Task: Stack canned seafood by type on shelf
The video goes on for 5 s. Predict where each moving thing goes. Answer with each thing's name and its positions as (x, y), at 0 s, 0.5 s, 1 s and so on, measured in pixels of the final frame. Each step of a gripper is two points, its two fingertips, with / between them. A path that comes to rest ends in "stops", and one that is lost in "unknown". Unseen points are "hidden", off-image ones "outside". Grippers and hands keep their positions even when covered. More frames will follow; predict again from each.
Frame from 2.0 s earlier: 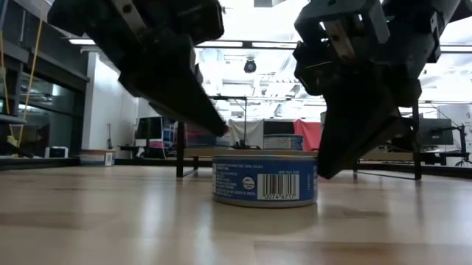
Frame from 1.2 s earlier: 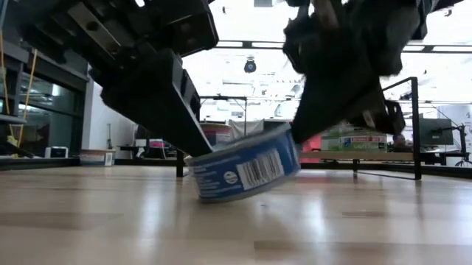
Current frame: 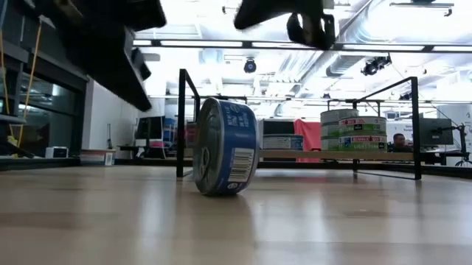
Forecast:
blue seafood can: (226, 147) (226, 147) (226, 147) (249, 149) (345, 145) (420, 132) (330, 119) (277, 113) (279, 117) (281, 121) (283, 121)
robot's left gripper: (150, 107)/(150, 107) (149, 59)/(149, 59) (149, 60)/(149, 60) (156, 51)/(156, 51) outside outside outside outside outside outside outside
robot's right gripper: (241, 27)/(241, 27) (235, 27)/(244, 37) (207, 81)/(253, 110) (201, 119)/(244, 140) (361, 128)/(367, 127) (326, 66)/(340, 83) (278, 92)/(282, 103) (278, 103)/(284, 118) (279, 107)/(289, 128) (276, 111)/(287, 132) (275, 116)/(287, 135)

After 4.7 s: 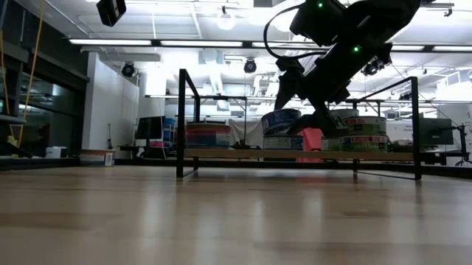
blue can with pink stripe: hidden hidden hidden hidden hidden hidden hidden hidden (254, 172) (236, 165) (218, 159)
robot's left gripper: outside outside outside outside outside outside outside outside (140, 30)/(140, 30) (177, 124)/(177, 124) (179, 147)/(179, 147)
robot's right gripper: (274, 112)/(287, 133) (282, 113)/(298, 128) (287, 115)/(308, 126) (283, 75)/(311, 93) outside outside outside outside (272, 144)/(272, 144) (292, 137)/(292, 137) (247, 166)/(247, 166)

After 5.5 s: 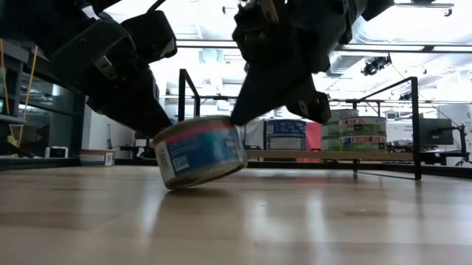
blue can with pink stripe: (200, 152) (194, 145) (192, 142) (196, 147) (201, 149) (201, 149) (202, 149) (220, 131) (231, 108) (235, 83) (280, 90)
robot's left gripper: (180, 146)/(180, 146) (180, 146)/(180, 146) (181, 145)/(181, 145) (182, 144)/(182, 144) (139, 135)/(139, 135) (86, 44)/(86, 44) outside outside outside outside outside
robot's right gripper: (235, 124)/(235, 124) (213, 103)/(213, 103) (200, 93)/(200, 93) (199, 98)/(199, 98) (202, 58)/(203, 62) (238, 73)/(213, 86) (227, 130)/(192, 128) (216, 132)/(202, 131) (266, 43)/(261, 46) (238, 77)/(237, 70) (282, 83)/(278, 78)

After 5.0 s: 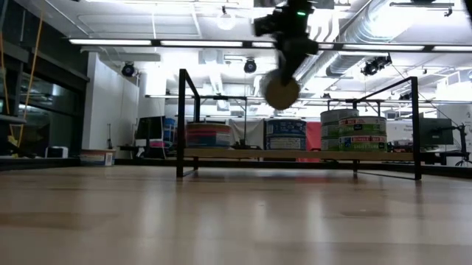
blue can with pink stripe: (280, 90) (242, 96) (221, 111) (213, 110) (211, 111) (212, 111) (219, 117) (218, 117) stops
robot's right gripper: (282, 83)/(278, 78) (247, 94)/(244, 83) (222, 115)/(220, 104) (216, 112)/(214, 100) (218, 115)/(217, 95) (217, 118)/(215, 98) (218, 111)/(218, 95) (208, 103)/(213, 90) (221, 82)/(228, 72) (243, 112)/(260, 110) (231, 113)/(251, 113)

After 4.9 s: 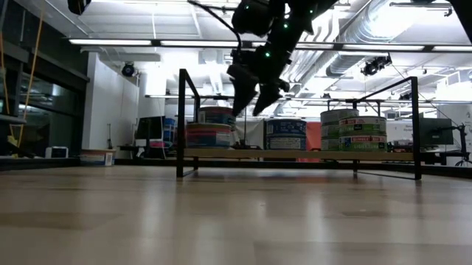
blue can with pink stripe: (97, 158) (97, 158) (97, 158) (97, 158) (97, 158) (97, 158) (97, 158) (75, 159) (113, 163) (168, 167) (212, 171)
robot's left gripper: outside outside outside (146, 18)/(146, 18) (123, 117)/(123, 117) (110, 140)/(110, 140) (103, 150)/(103, 150) (84, 151)/(84, 151) (38, 152)/(38, 152) (136, 143)/(136, 143) (214, 86)/(214, 86)
robot's right gripper: (235, 116)/(254, 116) (223, 106)/(244, 107) (264, 105)/(277, 112) (367, 92)/(379, 97) outside outside outside outside outside outside (367, 35)/(367, 35)

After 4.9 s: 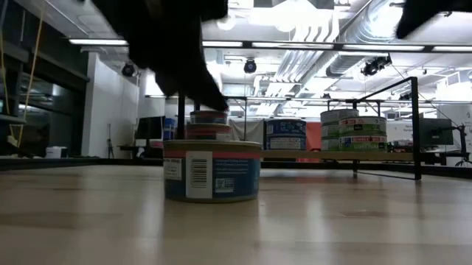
blue can with pink stripe: (212, 171) (212, 171) (212, 171) (187, 157) (166, 146) (164, 146) (174, 146) (192, 145) (220, 115) (228, 92) (212, 103)
robot's left gripper: (223, 110)/(223, 110) (177, 99)/(177, 99) (168, 118)/(168, 118) (159, 157)/(159, 157) (144, 169)/(144, 169) (93, 80)/(93, 80) outside outside outside outside outside
robot's right gripper: (399, 40)/(399, 40) (322, 139)/(322, 139) (267, 170)/(267, 170) (244, 148)/(244, 148) (216, 87)/(216, 87) outside/(181, 19) (202, 67)/(171, 91) (207, 121)/(180, 124) (248, 73)/(240, 68) (224, 91)/(225, 79) (211, 101)/(211, 90)

